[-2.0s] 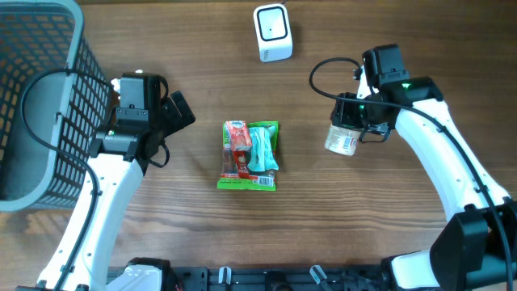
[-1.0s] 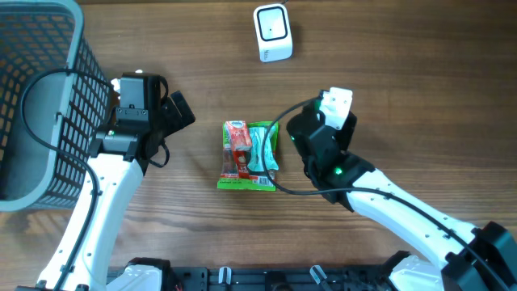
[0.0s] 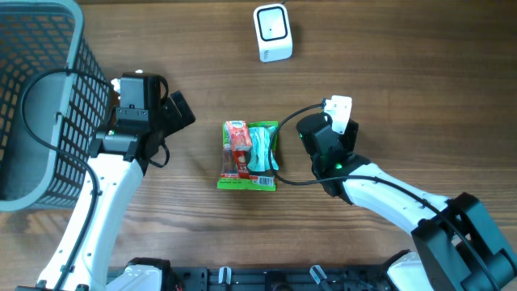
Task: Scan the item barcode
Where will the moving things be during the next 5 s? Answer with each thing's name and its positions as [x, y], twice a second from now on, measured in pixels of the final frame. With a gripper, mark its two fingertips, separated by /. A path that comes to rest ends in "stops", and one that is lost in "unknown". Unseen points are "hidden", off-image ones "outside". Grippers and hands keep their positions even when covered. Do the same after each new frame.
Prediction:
robot's right gripper: [320, 116]/[345, 119] [317, 115]/[353, 120] [352, 92]/[400, 104] [317, 115]/[355, 125] [319, 127]/[343, 134] [318, 126]/[342, 125] [314, 126]/[345, 124] [315, 126]/[345, 122] [314, 114]/[352, 113] [312, 132]/[346, 132] [312, 126]/[345, 126]

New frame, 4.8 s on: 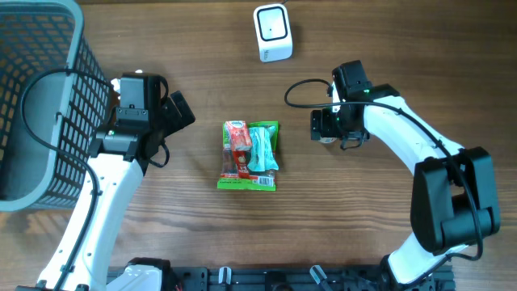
small jar with green lid: [328, 127] [327, 127] [326, 127] [327, 127] [327, 128] [325, 99] [309, 40] hidden hidden hidden [378, 105]
robot's right gripper: [313, 132]/[346, 133] [312, 118]/[346, 118] [311, 122]/[344, 121] [313, 129]/[340, 128] [317, 130]/[341, 129] [317, 102]/[344, 101] [301, 35]/[330, 33] [258, 3]/outside outside outside [362, 88]/[389, 92]

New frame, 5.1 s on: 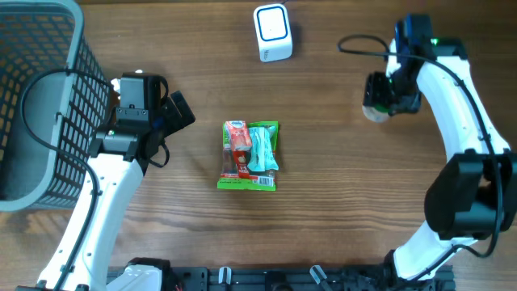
small jar with green lid: [378, 105] [389, 130] [393, 129] [393, 129] [393, 129] [393, 129] [393, 129] [393, 129] [393, 129] [393, 129] hidden
light teal packet: [263, 149] [263, 149] [263, 149] [263, 149] [263, 149] [263, 149] [276, 150] [293, 151] [288, 153] [291, 153] [325, 148]
small red and white packet: [238, 135] [238, 135] [238, 135] [238, 135] [238, 135] [238, 135] [242, 136] [248, 138] stops
robot's right gripper: [367, 104]/[393, 109] [374, 128]/[406, 138] [336, 93]/[372, 100] [239, 129]/[265, 123] [247, 133]/[265, 130] [262, 141]/[278, 139] [272, 152]/[273, 152] [306, 135]/[318, 135] [296, 149]/[308, 149] [291, 154]/[299, 154] [331, 144]/[338, 144]

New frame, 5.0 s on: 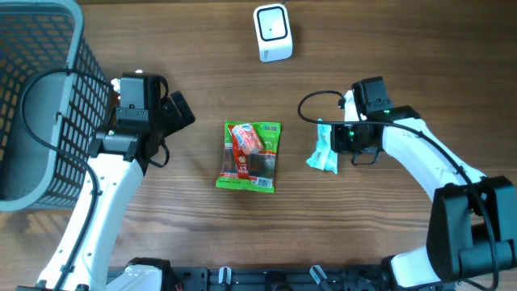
robot's right gripper: [331, 144]/[338, 144] [324, 134]/[325, 134] [321, 150]/[321, 150] [326, 147]/[326, 147] [318, 152]/[319, 152] [311, 149]/[317, 148] [312, 166]/[313, 166] [318, 153]/[324, 152] [328, 169]/[333, 169] [322, 133]/[359, 134] [326, 130]/[353, 131]

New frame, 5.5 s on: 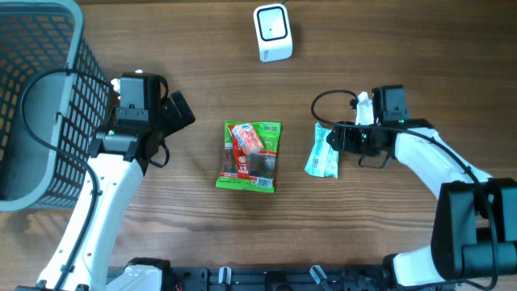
light teal packet: [324, 150] [324, 151] [325, 151] [325, 151] [327, 152] [325, 159] [316, 166] [306, 164] stops
robot's right gripper: [328, 140]/[347, 143] [324, 143]/[342, 147] [324, 138]/[342, 141] [333, 139]/[334, 139] [330, 135]/[337, 136] [325, 155]/[339, 162] [321, 170]/[341, 181] [304, 158]/[318, 171] [318, 163]/[337, 174] [325, 139]/[354, 140] [321, 147]/[346, 147]

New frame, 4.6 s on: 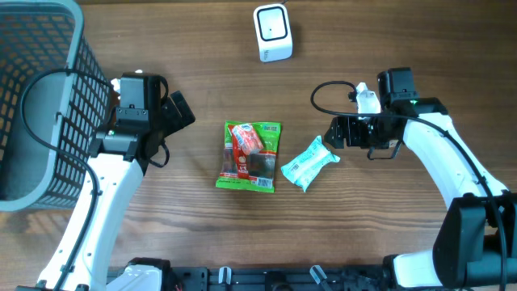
light teal packet: [309, 163] [309, 163] [311, 157] [311, 136] [315, 116] [320, 102] hidden hidden [283, 7] [306, 54] [326, 119]
robot's right gripper: [326, 139]/[355, 139] [315, 152]/[340, 151] [318, 154]/[319, 154] [320, 123]/[322, 123] [322, 123]/[324, 122] [344, 71]/[346, 71] outside outside [279, 2]/[280, 1] [316, 5]/[317, 3] [335, 123]/[337, 122]

